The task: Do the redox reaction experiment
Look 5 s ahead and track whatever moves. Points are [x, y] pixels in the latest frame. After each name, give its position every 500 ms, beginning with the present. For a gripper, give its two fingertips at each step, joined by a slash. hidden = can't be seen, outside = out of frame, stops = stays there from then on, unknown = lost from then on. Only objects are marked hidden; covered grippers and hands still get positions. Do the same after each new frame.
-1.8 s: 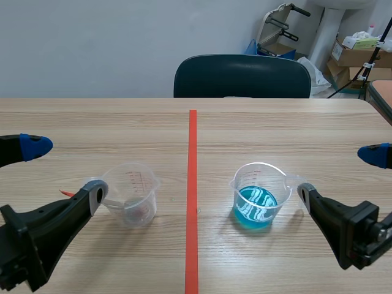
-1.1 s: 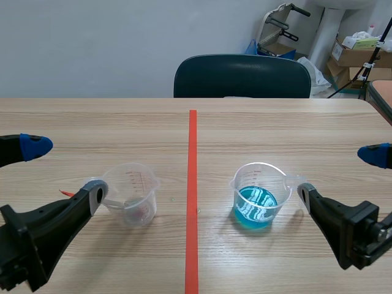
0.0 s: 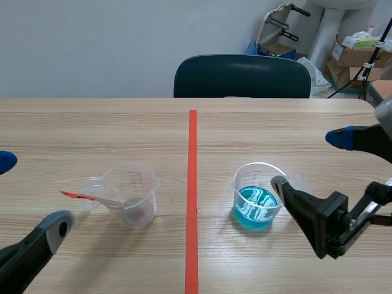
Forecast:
metal strip with red tape tab: [104, 202] [104, 202] [104, 202] [104, 201] [106, 198] [109, 190] [107, 178] [94, 143] [86, 93] [86, 98] [86, 102]
robot's left gripper: [12, 161]/[63, 205] outside outside outside outside outside outside outside stops
robot's right gripper: [285, 179]/[337, 140] [208, 179]/[250, 123] [123, 216]/[163, 140] [86, 216]/[126, 150] [78, 183]/[110, 138] [93, 161]/[96, 157] [95, 149]/[96, 148] [70, 95]/[71, 93] [58, 28]/[60, 27] [58, 34]/[60, 33] [58, 34]/[60, 33]

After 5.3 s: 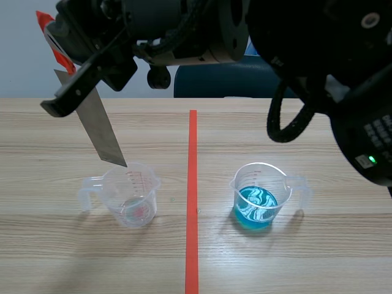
metal strip with red tape tab: [86, 102] [85, 104] [85, 103] [85, 103] [91, 107] [126, 120] [192, 112] [252, 116] [269, 110] [273, 109] [273, 109]
robot's right gripper: [58, 34]/[60, 33] [58, 34]/[60, 33] [58, 34]/[60, 33] [58, 34]/[60, 33] [58, 34]/[60, 33] [96, 53]/[97, 52] [182, 46]/[183, 45] [254, 56]/[255, 55] [280, 47]/[281, 45] stops

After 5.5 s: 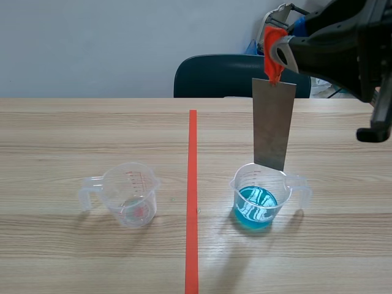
robot's left gripper: outside outside outside outside outside outside [62, 128]/[62, 128] [152, 112]/[152, 112] [174, 124]/[174, 124] [200, 129]/[200, 129] [225, 135]/[225, 135]

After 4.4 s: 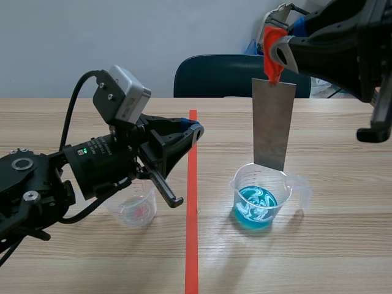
robot's left gripper: [196, 128]/[196, 128] [223, 133]/[223, 133] [228, 136]/[228, 136] [228, 136]/[228, 136] [227, 136]/[229, 137] [204, 160]/[206, 162] [186, 167]/[188, 169] [181, 162]/[204, 192] [176, 154]/[214, 205] [176, 155]/[214, 206] [177, 158]/[214, 212]

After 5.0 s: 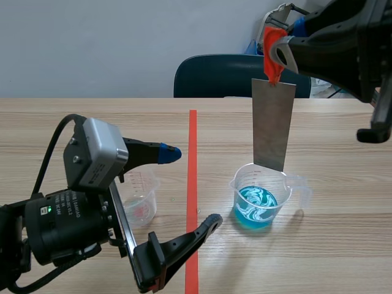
metal strip with red tape tab: [273, 110] [273, 110] [273, 110] [273, 110] [273, 110] [272, 110] [269, 116] [265, 134] [264, 151] [263, 167] [262, 174]
robot's right gripper: [280, 48]/[281, 47] [280, 48]/[281, 47] [280, 48]/[281, 47] [280, 48]/[281, 47] [280, 48]/[281, 47] [280, 49]/[280, 47] [277, 49]/[278, 48] [274, 74]/[274, 72] [273, 112]/[273, 111] [271, 134]/[272, 133] [269, 141]/[269, 140]

